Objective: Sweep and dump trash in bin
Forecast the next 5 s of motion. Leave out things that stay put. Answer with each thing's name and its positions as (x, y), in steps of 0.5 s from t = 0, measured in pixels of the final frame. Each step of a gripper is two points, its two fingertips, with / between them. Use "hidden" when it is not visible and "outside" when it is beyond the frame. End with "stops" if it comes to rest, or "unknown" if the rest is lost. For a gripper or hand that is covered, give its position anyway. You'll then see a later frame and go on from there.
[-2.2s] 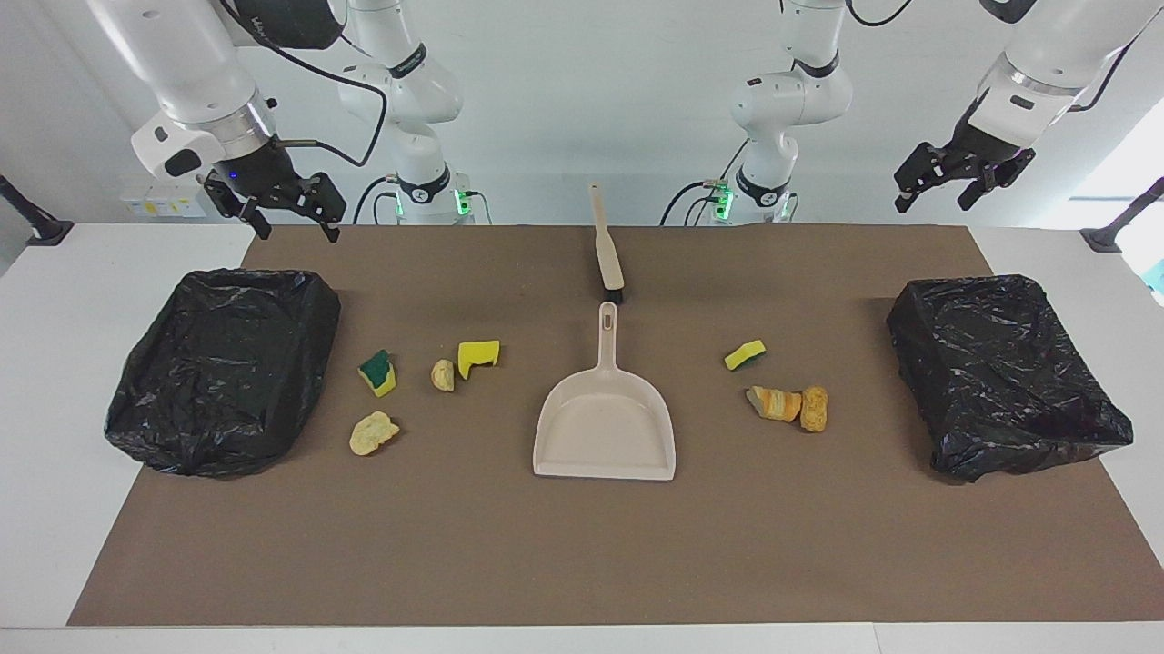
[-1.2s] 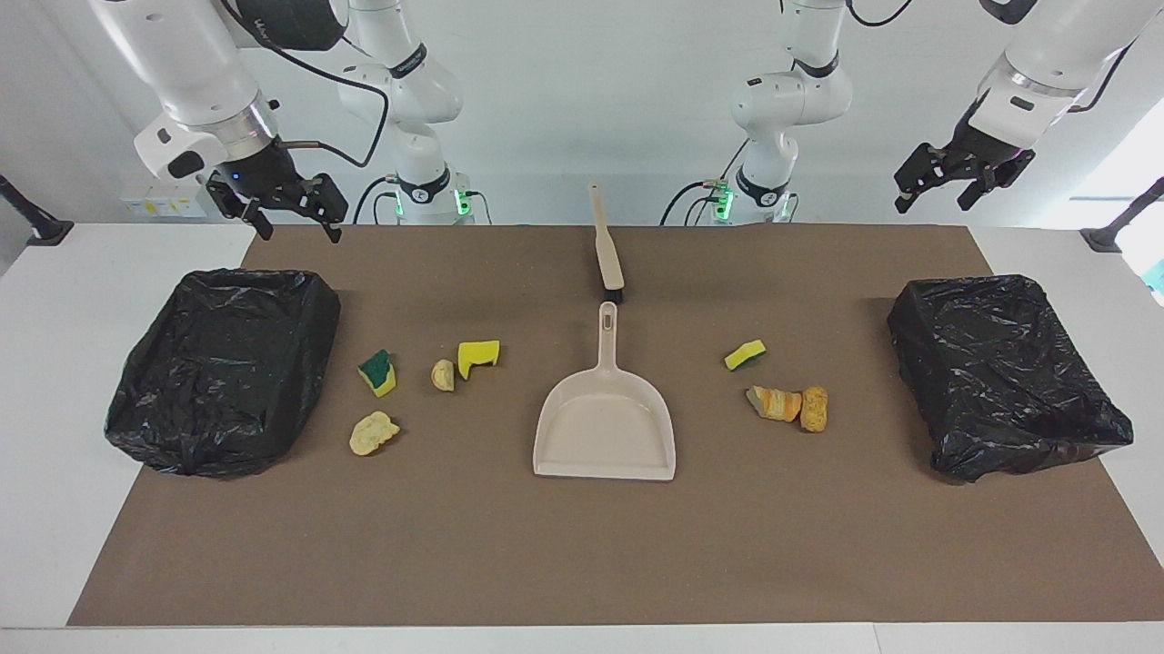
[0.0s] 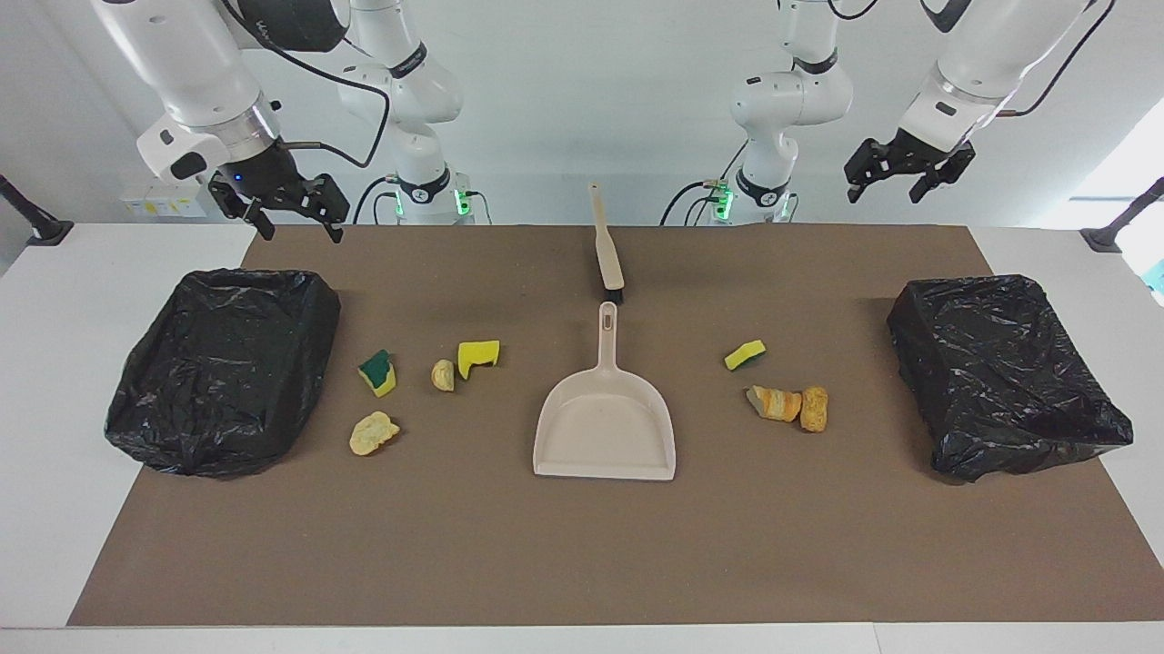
beige dustpan: (604, 412) (604, 412) (604, 412) (604, 412) (604, 412) (604, 412) (604, 412) (606, 411) (606, 410) (589, 401) (596, 383)
beige hand brush: (607, 251) (607, 251) (607, 251) (607, 251) (607, 251) hidden hidden hidden (647, 255) (703, 278) (776, 306)
robot's left gripper: (817, 188)/(873, 190) (715, 183)/(766, 185) (643, 192)/(690, 193) (600, 205)/(642, 206) (578, 216)/(618, 218) (578, 216)/(618, 216) (586, 217)/(611, 217) (598, 216)/(610, 215) (634, 213)/(646, 212) (685, 233)/(698, 231) (778, 270)/(791, 266)
robot's right gripper: (280, 235)/(342, 237) (319, 254)/(381, 252) (387, 292)/(446, 293) (463, 325)/(519, 327) (531, 333)/(584, 336) (578, 335)/(629, 338) (578, 333)/(621, 337) (588, 336)/(609, 337) (580, 336)/(597, 334) (528, 330)/(544, 321) (525, 332)/(534, 318)

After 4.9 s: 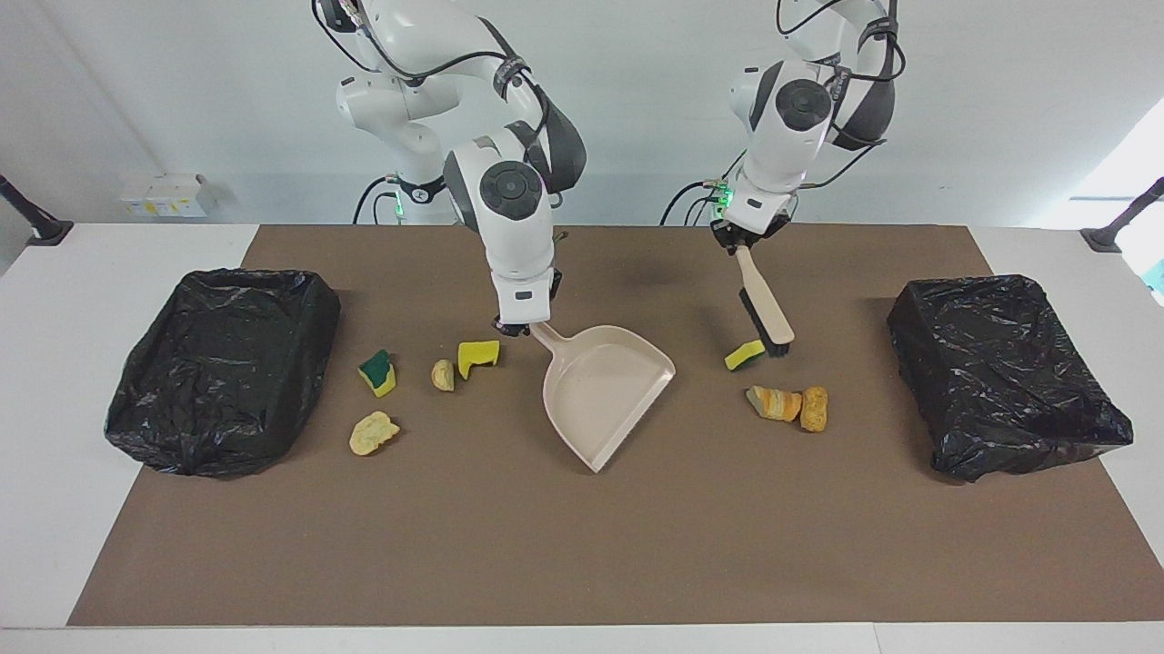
beige dustpan: (598, 387) (578, 354) (573, 349) (579, 350) (590, 353) (593, 354) (593, 354) (588, 357) (572, 359) (552, 360) (510, 349)
beige hand brush: (760, 300) (885, 352) (859, 369) (815, 366) (740, 360) (687, 345) (663, 333) (713, 328) (719, 319) (700, 310) (672, 295)
small yellow-green sponge piece: (744, 354) (744, 354) (744, 354) (736, 353) (717, 349) (667, 339) (637, 334) (628, 340) (613, 342) (594, 342) (554, 332)
orange-striped bread piece: (775, 403) (775, 403) (775, 403) (742, 401) (681, 396) (616, 381) (598, 378) (593, 380) (577, 382) (558, 383) (517, 374)
golden-brown nugget: (813, 409) (813, 409) (813, 409) (779, 404) (719, 394) (660, 378) (633, 369) (631, 373) (616, 376) (598, 378) (557, 369)
robot's left gripper: (766, 265)/(778, 262) (849, 310)/(863, 307) (825, 327)/(838, 326) (786, 324)/(799, 324) (734, 315)/(747, 316) (681, 299)/(694, 301) (646, 288)/(659, 289) (686, 285)/(699, 282) (721, 289)/(734, 287) (672, 256)/(685, 256) (647, 246)/(659, 246)
robot's right gripper: (526, 332)/(535, 318) (507, 336)/(510, 321) (500, 336)/(503, 320) (506, 340)/(508, 325) (516, 347)/(518, 332) (518, 350)/(519, 335) (518, 350)/(520, 336) (515, 350)/(517, 336) (491, 345)/(493, 330) (474, 345)/(476, 328) (411, 334)/(413, 316)

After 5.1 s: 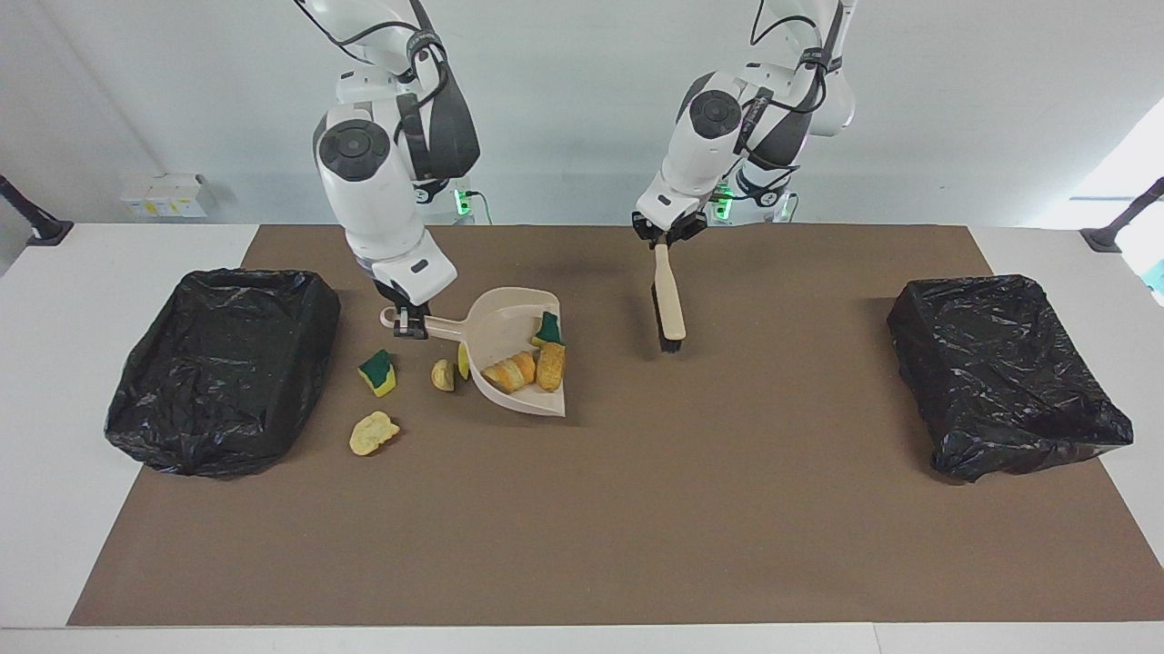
beige dustpan: (502, 347) (436, 334) (295, 313) (253, 310) (199, 303) (160, 296) (177, 302) (261, 335) (368, 382) (447, 412) (570, 431)
beige hand brush: (667, 292) (633, 282) (629, 292) stops
small yellow-green sponge piece: (547, 331) (487, 318) (344, 300) (305, 298) (253, 297) (228, 315) hidden hidden (242, 325) stops
orange-striped bread piece: (509, 372) (444, 360) (293, 338) (254, 334) (212, 331) (223, 351) (250, 366) stops
golden-brown nugget: (549, 367) (515, 360) (497, 354) stops
robot's left gripper: (640, 244)/(653, 244) (615, 248)/(627, 248) (614, 254)/(626, 254) (614, 254)/(626, 254) (615, 255)/(626, 254) (615, 256)/(627, 255) (609, 259)/(642, 257) (638, 289)/(680, 282) (710, 306)/(754, 298) (781, 296)/(828, 292) (838, 264)/(890, 262)
robot's right gripper: (398, 330)/(400, 313) (296, 309)/(303, 292) (190, 290)/(199, 273) (94, 264)/(105, 248) (37, 241)/(51, 224) (28, 220)/(44, 203) (106, 238)/(125, 224) (215, 260)/(238, 250) (339, 289)/(362, 284) (482, 330)/(503, 328) (584, 348)/(603, 347)

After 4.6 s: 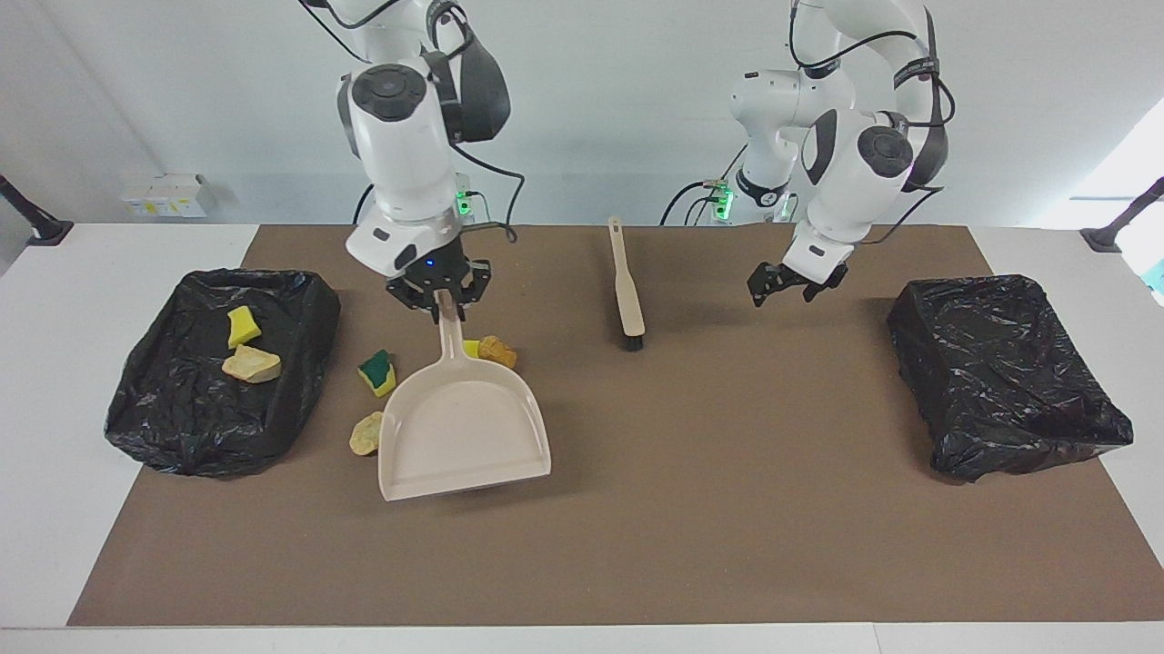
beige dustpan: (462, 416) (591, 434) (610, 441) (626, 447) stops
beige hand brush: (628, 291) (628, 291) (628, 291) (628, 291) (628, 291) (628, 291) (628, 291) (628, 291) (628, 291) hidden (520, 290)
robot's left gripper: (792, 292)/(840, 289) (841, 259)/(893, 258) (866, 244)/(923, 242) (862, 250)/(920, 248) (828, 287)/(885, 285) (751, 318)/(809, 320) (651, 352)/(706, 351) (618, 358)/(670, 358) (598, 360)/(647, 360) (597, 363)/(638, 363) (611, 367)/(628, 367)
robot's right gripper: (504, 333)/(524, 331) (596, 350)/(614, 349) (599, 363)/(634, 361) (569, 314)/(624, 312) (585, 269)/(637, 266) (592, 244)/(639, 241) (602, 248)/(644, 245) (603, 252)/(634, 251) (612, 254)/(623, 254) (580, 243)/(592, 244) (524, 237)/(536, 240)

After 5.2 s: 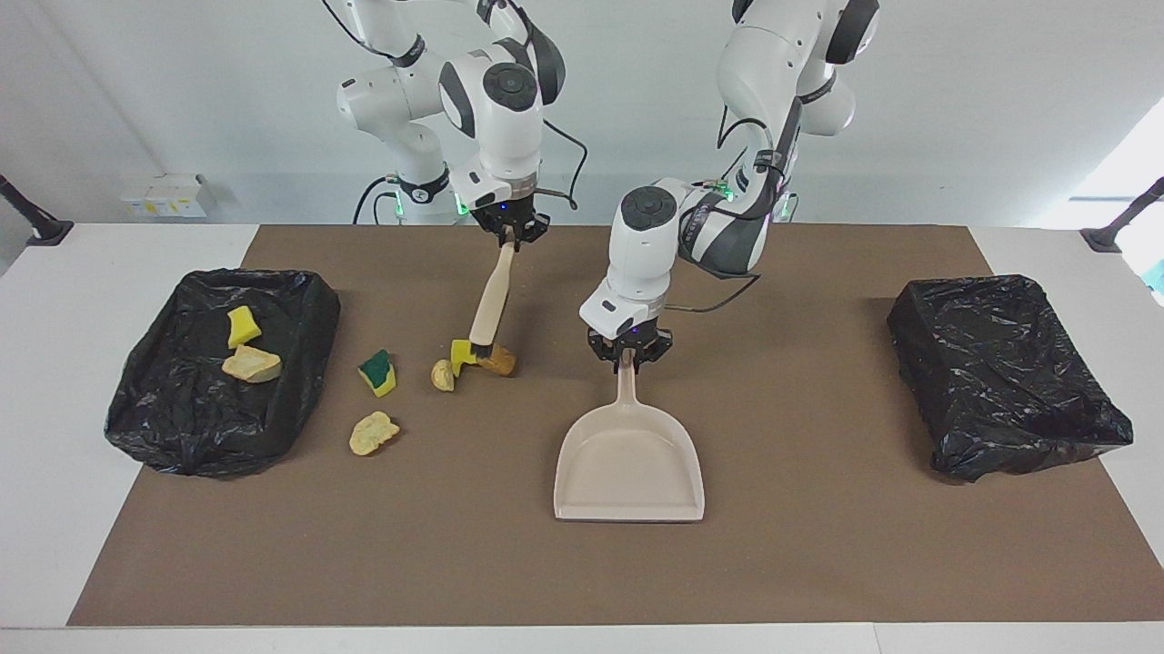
beige dustpan: (629, 452) (646, 441) (664, 393) (658, 355) (639, 354) (631, 349) stops
beige hand brush: (493, 296) (409, 327) (339, 351) (353, 392) (432, 383) (518, 358) (581, 327) (545, 315) (453, 326) (390, 337) (378, 343)
golden-brown nugget: (497, 360) (482, 380) (484, 378) (484, 378) (484, 380) (564, 358) (630, 338) (640, 336) stops
green-topped yellow sponge: (376, 372) (376, 372) (376, 372) (378, 372) (407, 365) (413, 365) stops
notched yellow sponge: (469, 354) (469, 352) (469, 352) (469, 352) (473, 349) (501, 335) (513, 331) stops
small pale bread chunk: (442, 374) (442, 374) (442, 374) (442, 374) (449, 374) (535, 349) (601, 326) (601, 325) (582, 325) stops
flat pale bread slice: (373, 432) (373, 432) (373, 432) (380, 436) (465, 422) (554, 393) (625, 366) (636, 362) stops
robot's left gripper: (620, 371)/(637, 371) (676, 344)/(693, 349) (717, 302)/(730, 312) (719, 291)/(730, 303) (707, 298)/(716, 310) (697, 298)/(706, 310) stops
robot's right gripper: (499, 247)/(512, 251) (401, 278)/(414, 280) (345, 307)/(359, 307) (347, 342)/(361, 341) (414, 336)/(428, 333) (500, 317)/(513, 315) (573, 284)/(586, 280) (533, 259)/(546, 256) (441, 271)/(455, 270) (359, 292)/(373, 291) (383, 293)/(396, 292)

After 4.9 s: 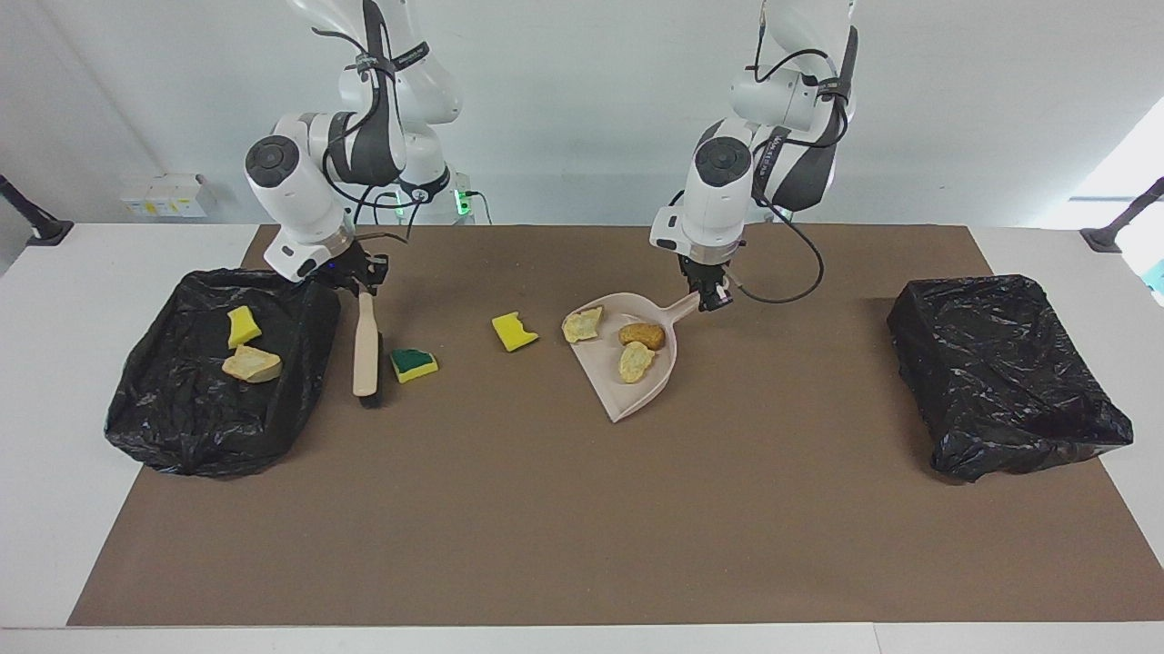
beige dustpan: (629, 347) (629, 347) (629, 347) (629, 347) (629, 347) (631, 351) (659, 357) (709, 369) (826, 346) (917, 326) (984, 304)
beige hand brush: (366, 345) (411, 338) (464, 325) (498, 320) (573, 321) (599, 311) (583, 303) (562, 289) (601, 287) (625, 286) (626, 287)
golden-brown nugget: (640, 336) (640, 336) (640, 336) (640, 336) (645, 342) (649, 347) (677, 352) (725, 361) (842, 339) (933, 318) (1000, 297)
green-topped yellow sponge: (413, 365) (436, 365) (485, 356) (524, 347) (592, 353) (618, 354) (644, 365) (689, 383) (805, 357) (895, 335) (962, 313)
notched yellow sponge: (513, 331) (513, 331) (513, 331) (533, 325) (592, 311) (626, 300) (636, 315) (658, 341) (773, 313) (862, 289) (928, 264)
small pale bread chunk: (582, 325) (582, 325) (582, 325) (582, 325) (624, 323) (644, 323) (664, 329) (703, 338) (819, 314) (909, 293) (975, 271)
flat pale bread slice: (635, 362) (635, 362) (635, 362) (635, 362) (640, 375) (642, 381) (676, 389) (736, 401) (856, 380) (950, 360) (1019, 337)
robot's left gripper: (695, 297)/(704, 309) (695, 299)/(704, 311) (696, 298)/(704, 309) (696, 298)/(705, 309) (696, 298)/(705, 309) (697, 301)/(708, 311) (712, 305)/(725, 315) (772, 289)/(788, 298) (894, 267)/(911, 277) (992, 242)/(1010, 253) (1071, 216)/(1089, 228)
robot's right gripper: (371, 294)/(384, 293) (425, 287)/(437, 287) (489, 272)/(501, 273) (559, 273)/(571, 273) (605, 268)/(617, 267) (557, 251)/(571, 250) (519, 240)/(533, 239) (566, 238)/(579, 237) (607, 240)/(619, 240) (609, 246)/(629, 246) (584, 235)/(631, 235)

